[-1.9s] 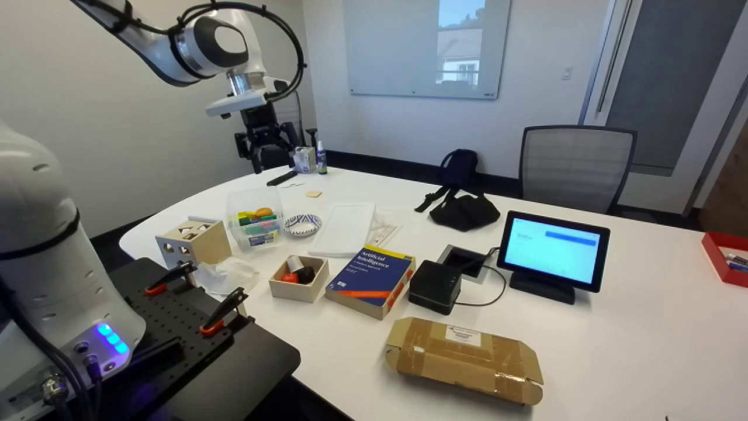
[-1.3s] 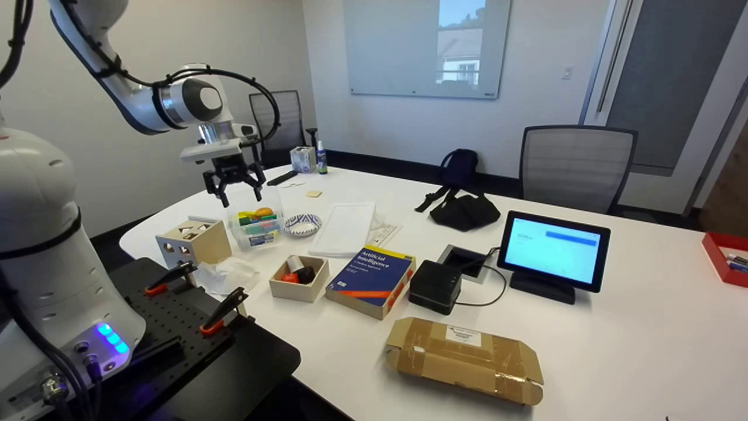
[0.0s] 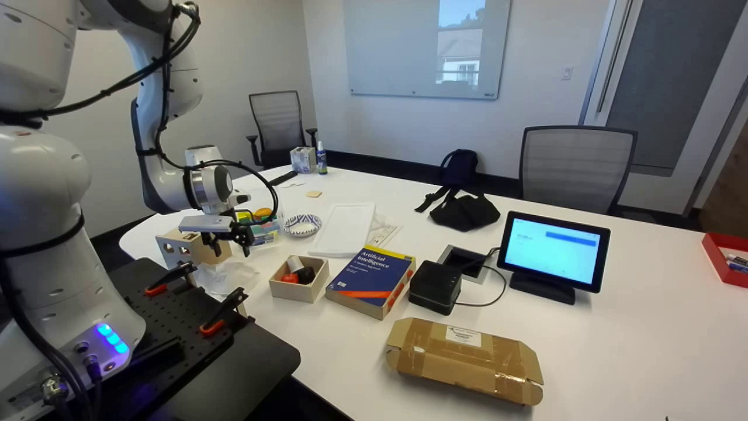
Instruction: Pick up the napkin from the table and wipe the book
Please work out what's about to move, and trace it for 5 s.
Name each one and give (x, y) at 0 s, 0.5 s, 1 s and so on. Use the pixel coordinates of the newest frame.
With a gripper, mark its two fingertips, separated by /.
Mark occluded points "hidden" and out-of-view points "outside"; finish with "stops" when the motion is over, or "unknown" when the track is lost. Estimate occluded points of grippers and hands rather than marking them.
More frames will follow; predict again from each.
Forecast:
white paper napkin: (226, 277) (226, 277) (225, 277) (234, 261) (248, 238) (279, 222) (315, 220) (340, 236) (350, 243) (359, 248) (368, 254)
gripper: (247, 254)/(220, 254) (243, 267)/(221, 267) (237, 270)/(231, 269) (235, 268)/(234, 268) (247, 239)/(246, 239) (288, 199)/(287, 199) (318, 204)/(317, 204) (340, 222)/(339, 222) (366, 231)/(365, 231) (380, 242)/(379, 242) (372, 246)/(371, 247)

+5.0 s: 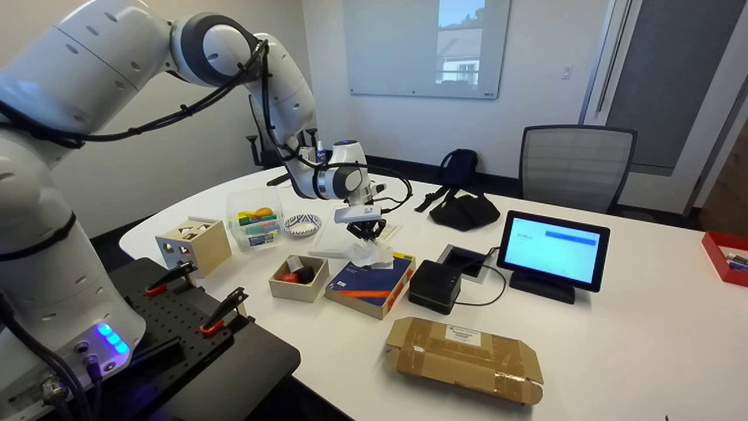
white paper napkin: (368, 254) (381, 263) (386, 269) (374, 266) (360, 264) (374, 279) (376, 284) (361, 279) (352, 282) (364, 294) (347, 286)
gripper: (372, 246)/(371, 247) (388, 255)/(387, 255) (393, 267)/(392, 267) (378, 262)/(378, 262) (361, 259)/(360, 259) (379, 273)/(378, 273) (384, 285)/(384, 285) (364, 273)/(363, 273) (357, 277)/(356, 277) (370, 284)/(369, 284) (352, 281)/(351, 281)

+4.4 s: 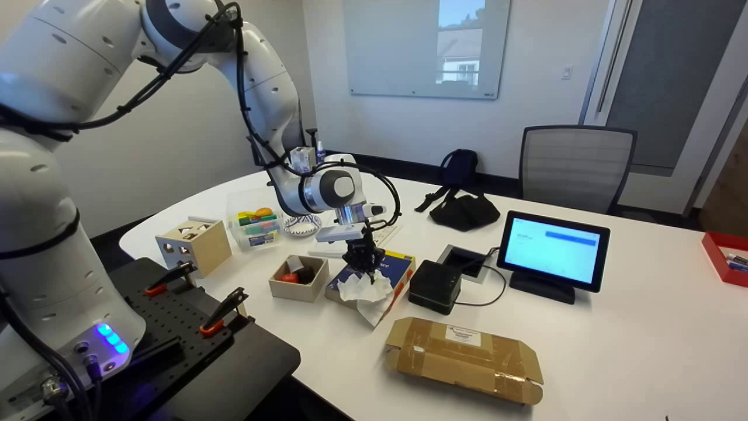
white paper napkin: (367, 296) (350, 288) (348, 289) (361, 300) (350, 275) (304, 252) (264, 251) (241, 260) (223, 272) stops
gripper: (371, 283)/(371, 283) (354, 283)/(353, 283) (349, 285)/(348, 285) (370, 291)/(369, 291) (352, 266)/(351, 266) (302, 237)/(301, 237) (261, 241)/(260, 242) (238, 249)/(237, 249) (224, 254)/(220, 256) (246, 250)/(230, 254) (281, 223)/(258, 230)

